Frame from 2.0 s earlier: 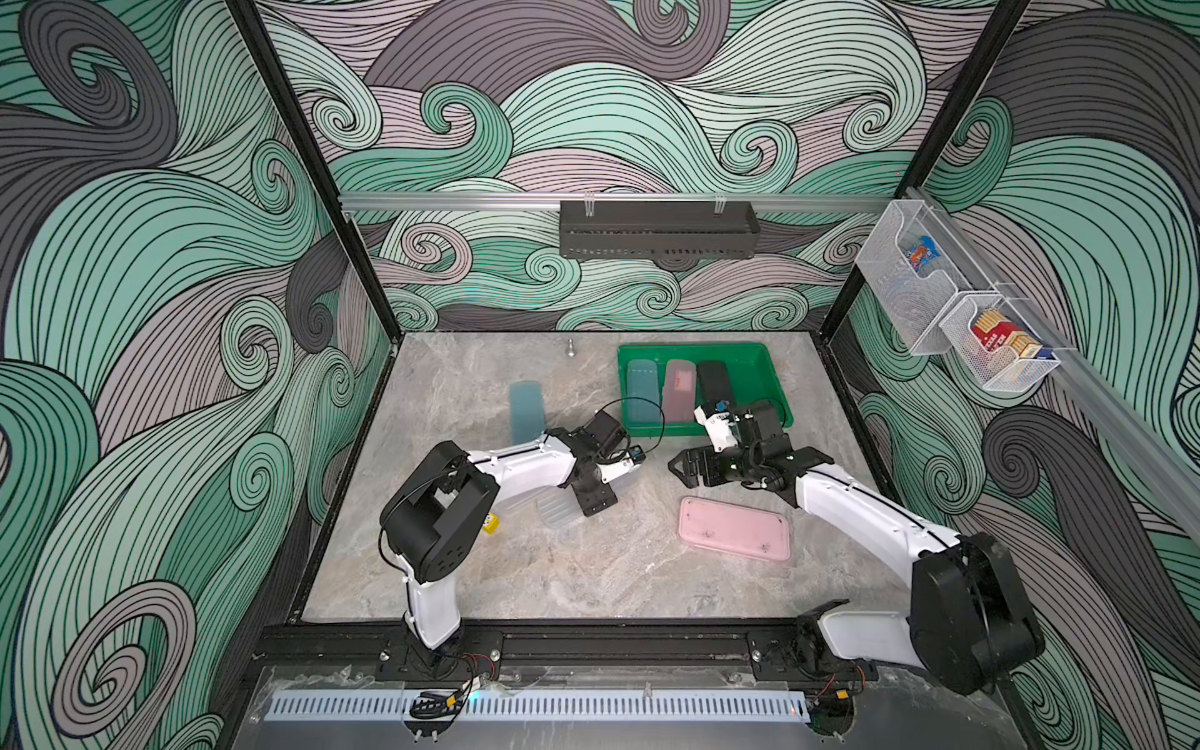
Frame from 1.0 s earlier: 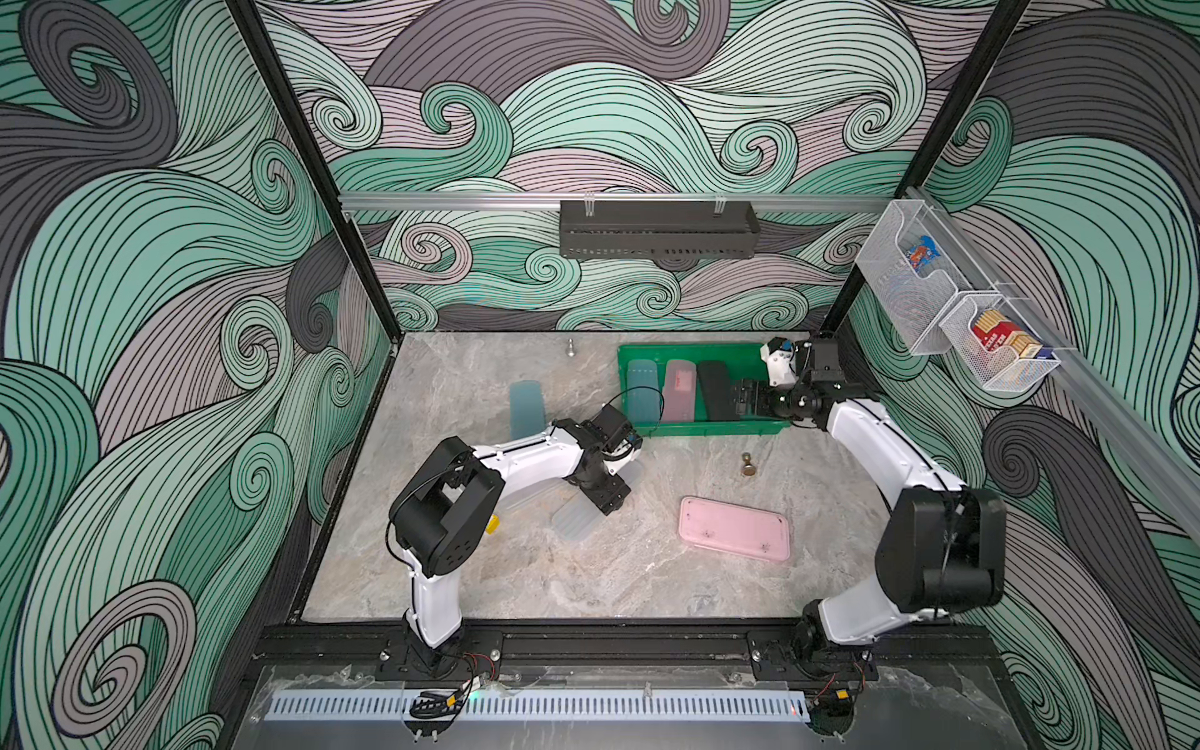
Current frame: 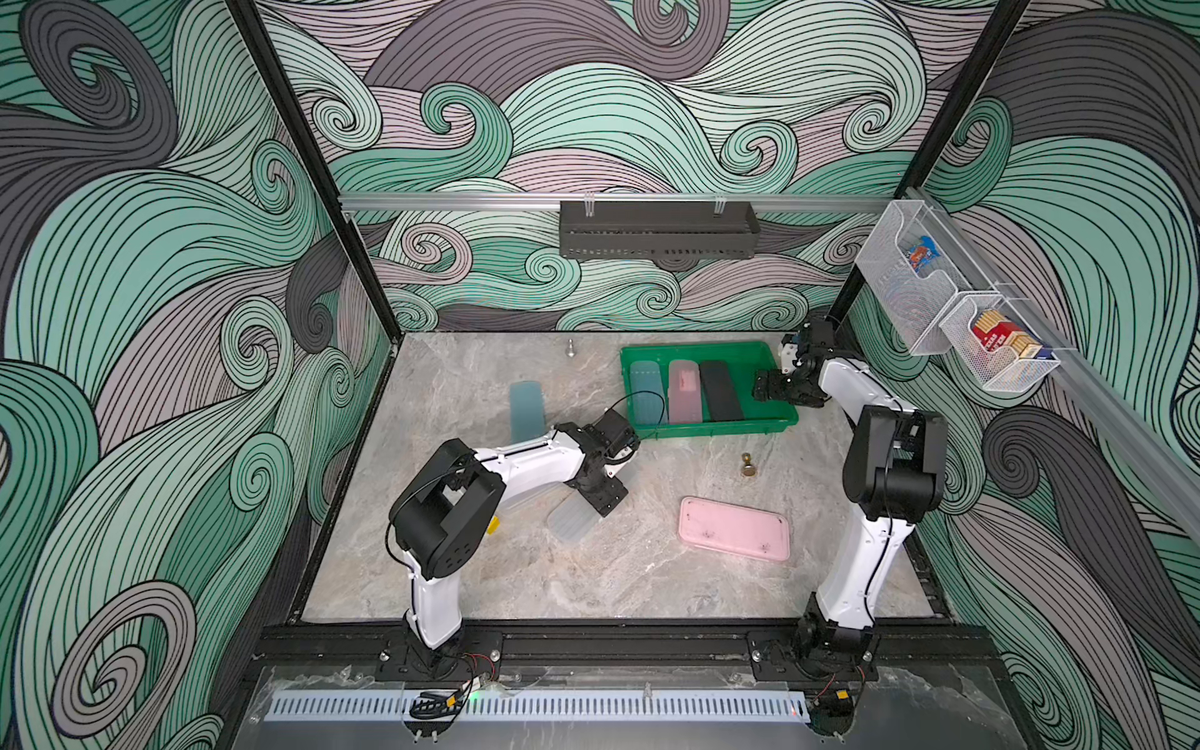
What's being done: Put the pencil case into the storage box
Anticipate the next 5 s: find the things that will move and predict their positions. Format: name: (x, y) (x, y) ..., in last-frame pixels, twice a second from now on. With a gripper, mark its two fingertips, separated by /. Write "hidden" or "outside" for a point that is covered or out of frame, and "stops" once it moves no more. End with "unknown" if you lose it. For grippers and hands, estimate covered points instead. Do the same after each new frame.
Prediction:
green storage box: (707, 386) (702, 386) (684, 385) (665, 383) stops
ribbed translucent pencil case: (591, 501) (590, 501) (586, 504) (582, 504) (585, 507) (587, 509) (586, 513) (581, 523) stops
teal pencil case: (647, 390) (642, 389) (625, 385) (609, 383) stops
translucent pink pencil case: (684, 390) (679, 389) (661, 385) (645, 384) stops
black pencil case: (720, 390) (715, 389) (697, 387) (680, 386) stops
right gripper: (757, 379)/(756, 396) (758, 381)/(756, 400) (731, 390)/(729, 408) (713, 393)/(713, 412) (712, 394)/(712, 414) (713, 395)/(715, 418) (690, 421)/(703, 444) (661, 461)/(686, 476) (629, 478)/(656, 493) (609, 482)/(633, 497) (607, 483)/(628, 498)

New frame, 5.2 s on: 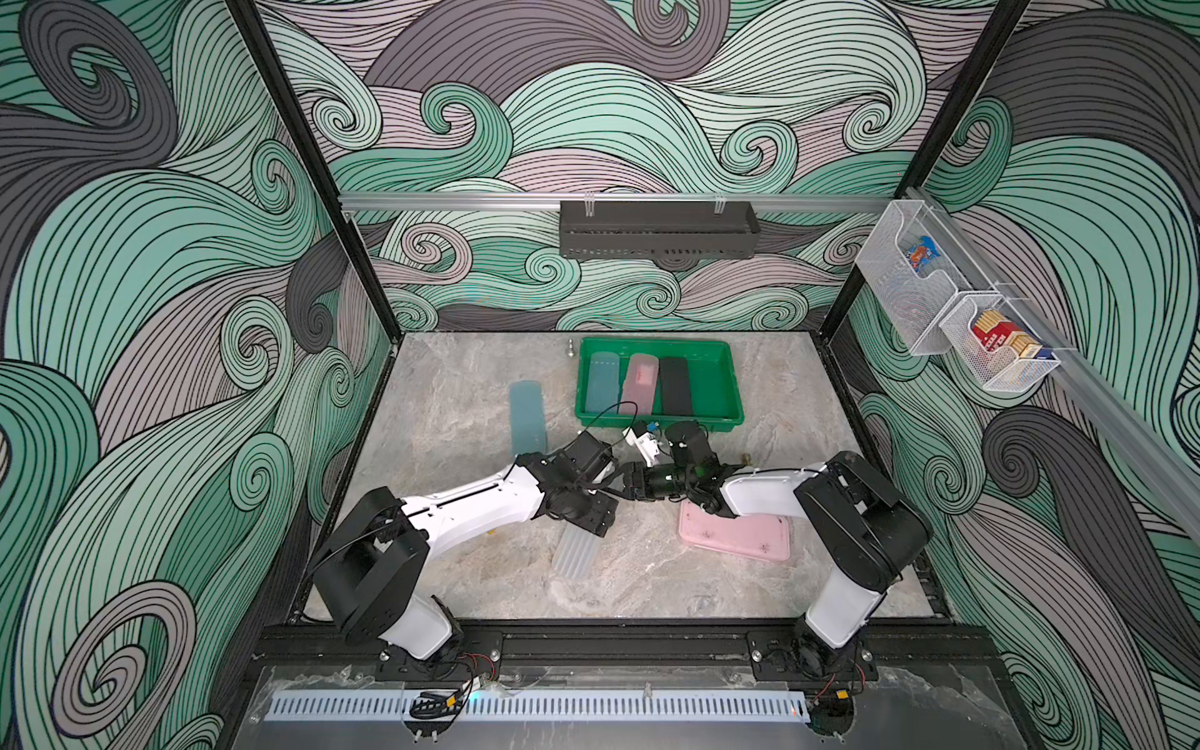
ribbed translucent pencil case: (587, 529) (589, 529) (587, 527) (596, 510) (601, 501) (607, 478) (625, 440) (665, 381) (685, 355) (697, 347) (707, 356)
left gripper: (600, 536)/(617, 506) (600, 536)/(617, 506) (593, 541)/(609, 511) (571, 546)/(585, 510) (565, 546)/(578, 509) (563, 547)/(576, 509) (563, 548)/(574, 512) (566, 550)/(577, 516) stops
right gripper: (606, 484)/(626, 499) (604, 486)/(624, 499) (599, 484)/(619, 497) (606, 469)/(623, 482) (610, 459)/(627, 472) (618, 438)/(634, 450) (640, 402)/(654, 414) (686, 349)/(699, 362) (705, 326)/(718, 339) (716, 319)/(729, 332) (723, 326)/(736, 338)

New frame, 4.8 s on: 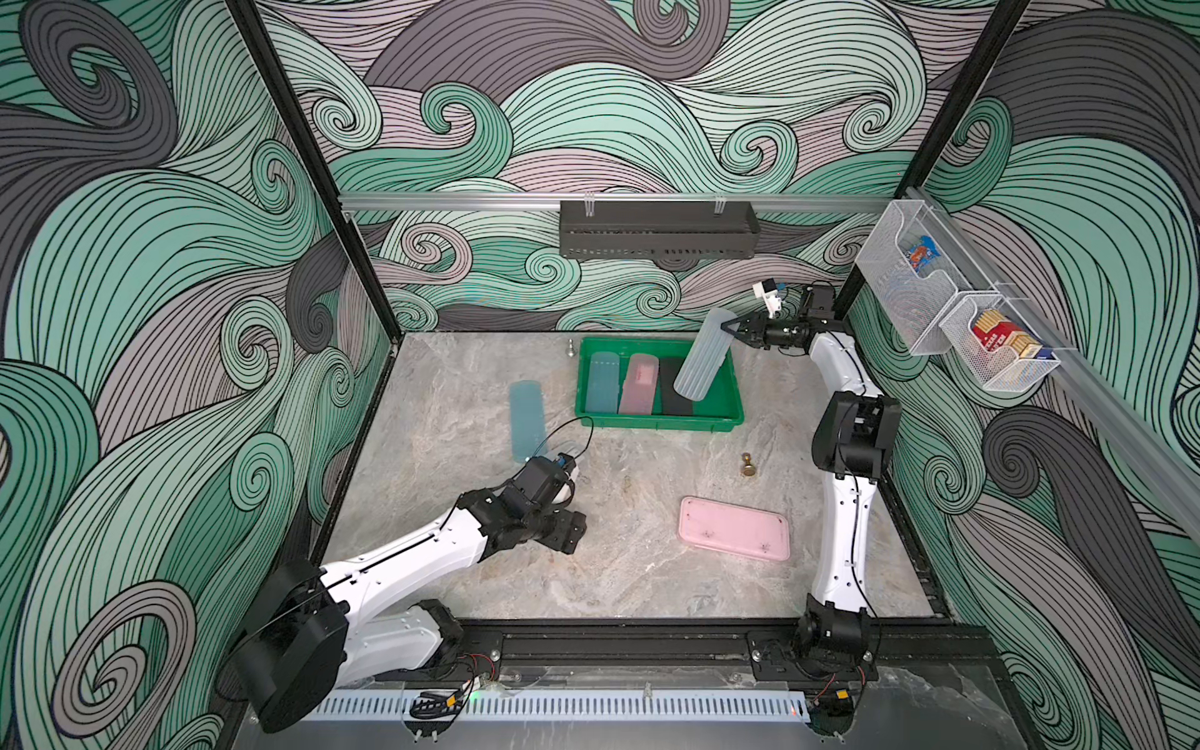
ribbed translucent pencil case: (705, 354) (711, 358) (719, 359) (707, 371) (705, 377) stops
left gripper: (572, 553)/(585, 519) (572, 553)/(585, 520) (574, 555)/(587, 521) (574, 555)/(587, 521) (572, 548)/(584, 513) (571, 541)/(581, 506) (562, 485)/(566, 451) (560, 443)/(560, 415) (556, 421)/(556, 397) stops
right gripper: (722, 324)/(735, 337) (726, 328)/(739, 339) (731, 330)/(745, 341) (713, 339)/(727, 351) (707, 356)/(721, 370) (702, 372)/(715, 390) (687, 425)/(702, 443) (672, 451)/(688, 470) stops

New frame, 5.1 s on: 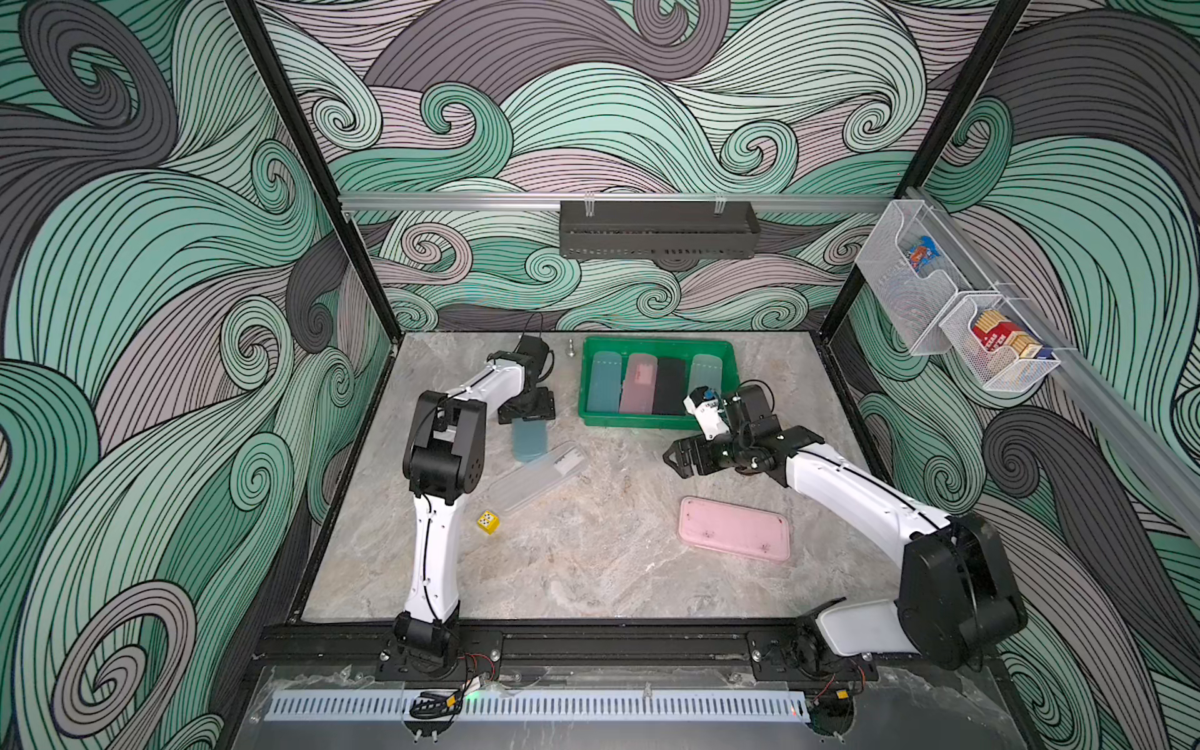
light blue pencil case: (529, 420) (527, 424) (528, 418) (540, 405) (579, 384) (606, 381) (613, 369) (609, 379) stops
left gripper: (551, 418)/(551, 396) (549, 422)/(549, 401) (548, 415)/(548, 394) (561, 404)/(561, 383) (600, 384)/(602, 362) (628, 384)/(632, 362) (634, 367)/(636, 349) (628, 379)/(632, 358) (632, 388)/(637, 364) (591, 420)/(606, 396) (562, 477)/(583, 458)

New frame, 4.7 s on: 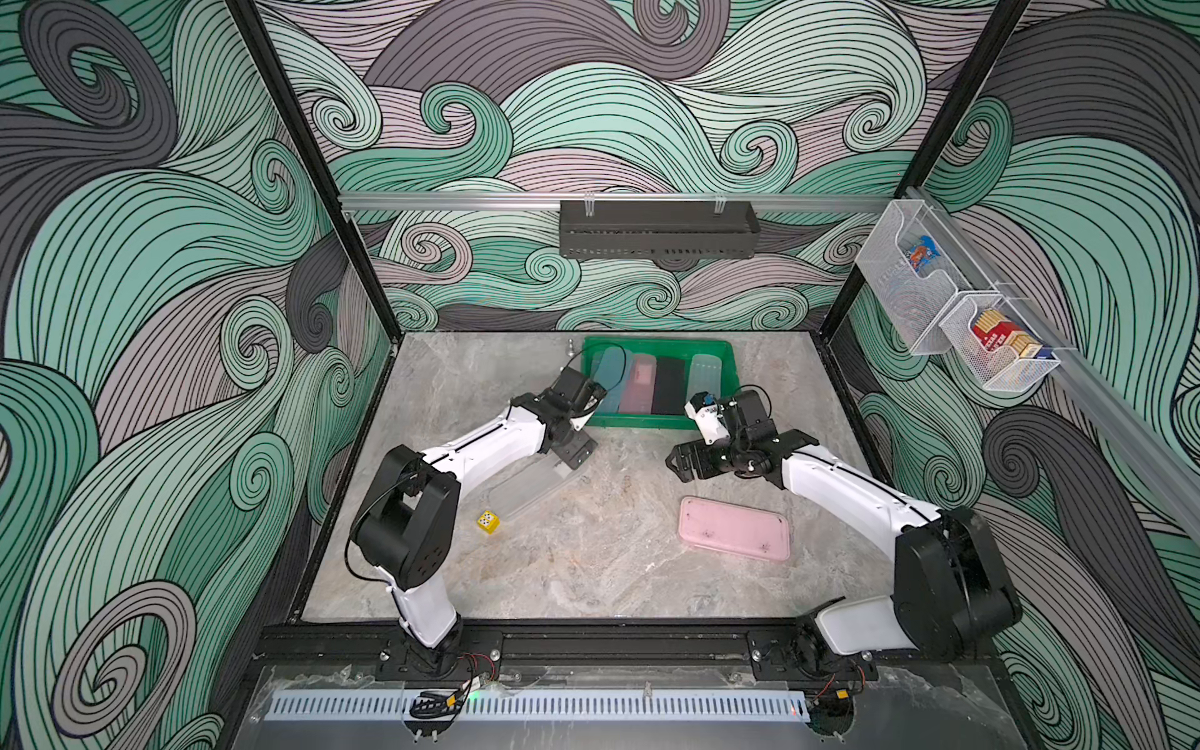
smooth clear pencil case: (531, 486) (526, 484) (527, 481) (534, 484) (539, 494) (539, 500) (539, 500) (539, 500) (540, 499) (549, 467) (557, 442)
left gripper: (574, 467)/(594, 446) (551, 487)/(573, 467) (553, 478)/(574, 459) (560, 472)/(574, 446) (579, 476)/(585, 447) (576, 491)/(581, 461) (570, 497)/(575, 469) (569, 498)/(575, 471) (568, 499)/(574, 474) (574, 473)/(581, 447) (581, 451)/(588, 424)
right gripper: (666, 461)/(684, 482) (663, 458)/(682, 479) (662, 457)/(681, 478) (662, 457)/(681, 478) (662, 457)/(681, 478) (662, 459)/(681, 479) (662, 459)/(681, 480) (663, 458)/(682, 479) (664, 458)/(682, 478) (675, 449)/(691, 469) (693, 419)/(702, 440)

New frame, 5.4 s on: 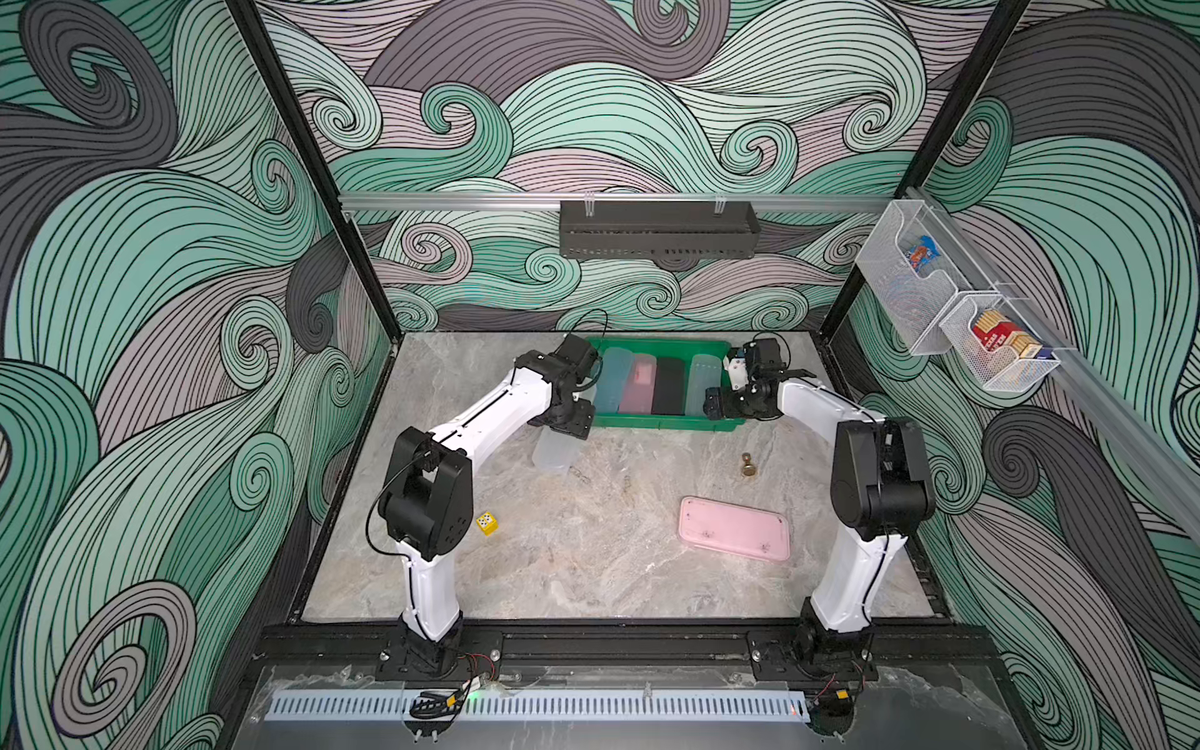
green storage box: (658, 382) (639, 390) (615, 406) (607, 412) stops
ribbed translucent pencil case: (703, 386) (682, 394) (661, 412) stops
light blue pencil case: (609, 381) (590, 386) (565, 401) (557, 407) stops
smooth clear pencil case: (563, 427) (546, 436) (547, 432) (566, 415) (586, 405) stops
teal pencil case: (604, 382) (585, 388) hidden (553, 409) (553, 409) (553, 409) (553, 409) (553, 409) (553, 409) hidden (553, 409)
translucent pink pencil case: (639, 384) (617, 391) (595, 407) (589, 412) (589, 412) (589, 412) (589, 412) (589, 412) (589, 412) hidden (589, 412)
black pencil case: (669, 386) (648, 393) (626, 410) stops
left gripper: (585, 439)/(593, 411) (569, 449)/(576, 421) (567, 443)/(574, 415) (583, 424)/(590, 398) (602, 413)/(611, 389) (611, 415)/(621, 392) (606, 426)/(615, 403) (603, 434)/(613, 408) (608, 448)/(623, 420) (634, 487)/(659, 467) (660, 523)/(692, 516)
right gripper: (707, 394)/(709, 416) (685, 403)/(691, 425) (663, 423)/(675, 446) (664, 427)/(678, 448) (668, 430)/(682, 451) (668, 437)/(683, 459) (669, 435)/(684, 458) (673, 439)/(688, 462) (686, 449)/(699, 473) (716, 467)/(722, 493) (743, 478)/(739, 506)

